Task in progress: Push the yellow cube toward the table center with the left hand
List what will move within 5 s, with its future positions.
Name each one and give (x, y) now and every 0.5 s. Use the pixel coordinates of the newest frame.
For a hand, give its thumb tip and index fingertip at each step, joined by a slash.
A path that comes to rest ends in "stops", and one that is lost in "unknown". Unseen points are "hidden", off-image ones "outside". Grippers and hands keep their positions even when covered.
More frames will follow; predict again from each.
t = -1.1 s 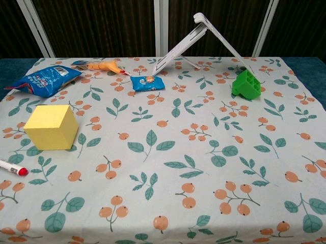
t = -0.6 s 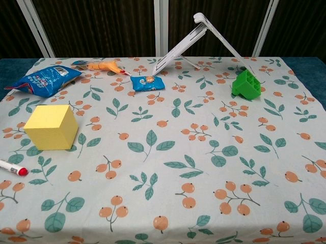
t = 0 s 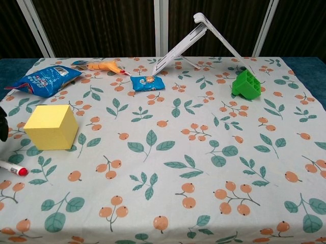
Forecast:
yellow cube: (51, 128) (51, 128) (51, 128) (51, 128) (51, 128) (52, 128) (56, 127) (77, 122) (105, 117) (111, 116) (114, 117)
white marker with red cap: (3, 164) (3, 164) (3, 164) (5, 163) (5, 152) (2, 137) (14, 133) (34, 127) (63, 120) (66, 119) (68, 120)
left robot hand: (0, 149)/(4, 140) (0, 165)/(12, 155) (0, 167)/(7, 157) (0, 166)/(3, 158) (0, 158)/(1, 149) outside (9, 139)/(13, 130) (32, 132)/(36, 124) (59, 125)/(62, 117) (60, 123)/(63, 115) (61, 124)/(65, 116)

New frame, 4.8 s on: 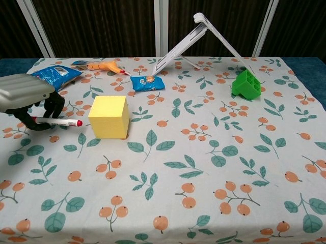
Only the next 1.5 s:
yellow cube: (109, 117) (122, 116) (152, 115) (177, 114)
white marker with red cap: (57, 121) (85, 117) (109, 114) (131, 112)
left robot hand: (50, 126)/(54, 118) (77, 121)/(81, 113) (105, 120)/(109, 111) (128, 118)/(133, 109)

